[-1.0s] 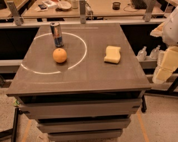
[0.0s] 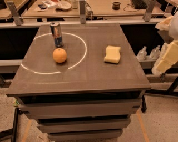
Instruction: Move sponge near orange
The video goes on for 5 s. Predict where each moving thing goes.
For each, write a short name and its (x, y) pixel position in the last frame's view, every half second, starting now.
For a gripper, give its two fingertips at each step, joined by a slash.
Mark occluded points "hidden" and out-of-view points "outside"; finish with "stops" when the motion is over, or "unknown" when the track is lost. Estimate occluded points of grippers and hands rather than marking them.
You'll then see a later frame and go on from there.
robot gripper: (154, 72)/(157, 26) (145, 60)/(153, 24) (140, 57)/(149, 27) (135, 57)/(144, 28) (127, 56)/(138, 28) (123, 62)/(133, 36) (120, 68)/(128, 44) (118, 70)/(126, 45) (117, 70)/(125, 45) (116, 67)/(123, 43) (114, 65)/(119, 43)

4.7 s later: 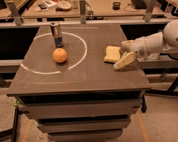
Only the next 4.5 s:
yellow sponge: (113, 55) (113, 55) (113, 55) (112, 54) (110, 50) (103, 46) (99, 45) (90, 49) (82, 51) (77, 52)
robot gripper: (116, 67)/(122, 43) (113, 65)/(118, 43) (111, 63)/(113, 44) (110, 60)/(112, 45) (108, 55)/(109, 42) (102, 50)/(102, 38) (99, 49)/(97, 37) (90, 51)/(89, 41) (82, 52)/(81, 43) (77, 51)/(75, 44)

